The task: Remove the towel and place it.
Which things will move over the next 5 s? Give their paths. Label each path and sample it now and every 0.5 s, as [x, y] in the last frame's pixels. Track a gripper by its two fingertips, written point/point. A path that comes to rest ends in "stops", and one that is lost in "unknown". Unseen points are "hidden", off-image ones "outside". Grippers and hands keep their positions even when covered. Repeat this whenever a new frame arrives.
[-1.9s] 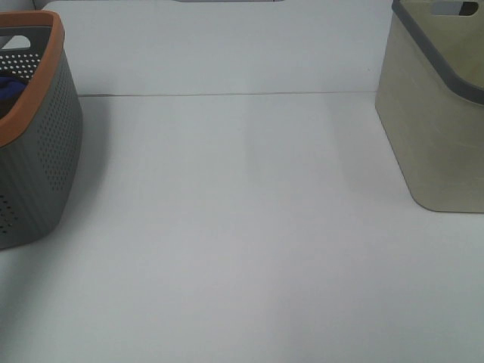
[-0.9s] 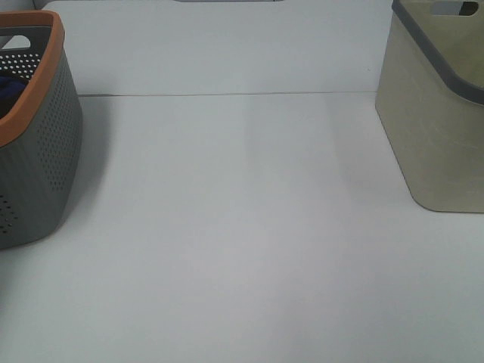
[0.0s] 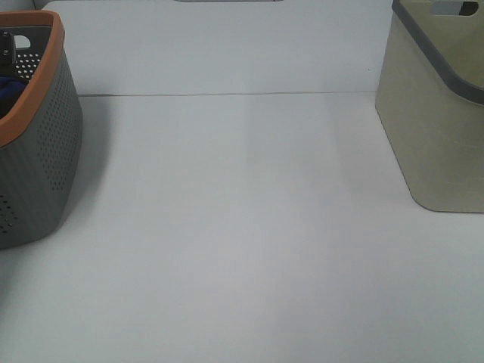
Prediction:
brown towel: [5, 107] [5, 107] [5, 104] [7, 91] [12, 66] [13, 61] [79, 70] [164, 91] [254, 114] [282, 114] [295, 121]
right gripper: outside outside outside outside outside outside outside outside [349, 44]/[376, 9] [330, 39]/[344, 8] [311, 67]/[331, 35]

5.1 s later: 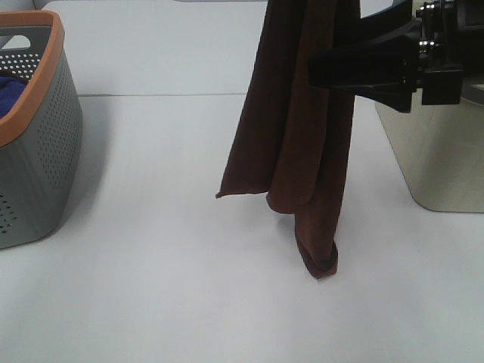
brown towel: [298, 123] [293, 123] [281, 124] [271, 123] [263, 122] [259, 125] stops
right gripper: [309, 72]/[331, 39] [294, 126]/[322, 91] [260, 186]/[288, 142] [234, 204]/[263, 165] [231, 194]/[265, 156] [233, 219]/[262, 165] [229, 194]/[259, 152] [239, 189]/[268, 161] [253, 203]/[269, 189] [265, 224]/[269, 216] [269, 227]/[271, 220]

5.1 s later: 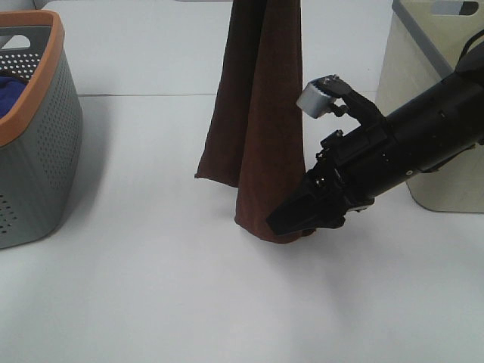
brown towel: [259, 126] [252, 126] [252, 98] [253, 69] [239, 67] [231, 118] [233, 149] [235, 179] [236, 193] [239, 214] [239, 218]
left gripper: outside outside outside outside outside [172, 79]/[174, 75] [155, 135]/[156, 130] [135, 194]/[138, 190] [130, 212]/[133, 206] [139, 227]/[148, 207] [169, 170]/[174, 148]
right gripper: [269, 227]/[271, 220] [331, 182]/[333, 175] [336, 104]/[338, 99] [336, 24]/[338, 20] outside [318, 133]/[320, 129] [316, 181]/[317, 176] [313, 232]/[314, 227] [314, 262]/[320, 255] [287, 263]/[326, 247] [278, 167]/[327, 154]

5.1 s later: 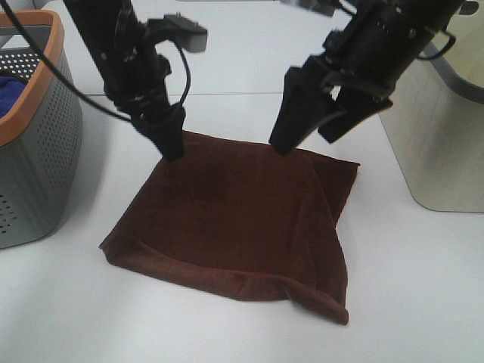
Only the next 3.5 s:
left gripper: [173, 160]/[178, 138] [163, 17]/[168, 3] outside outside outside outside outside outside
right gripper: [278, 151]/[327, 139] [427, 8]/[458, 0] outside outside outside outside outside outside

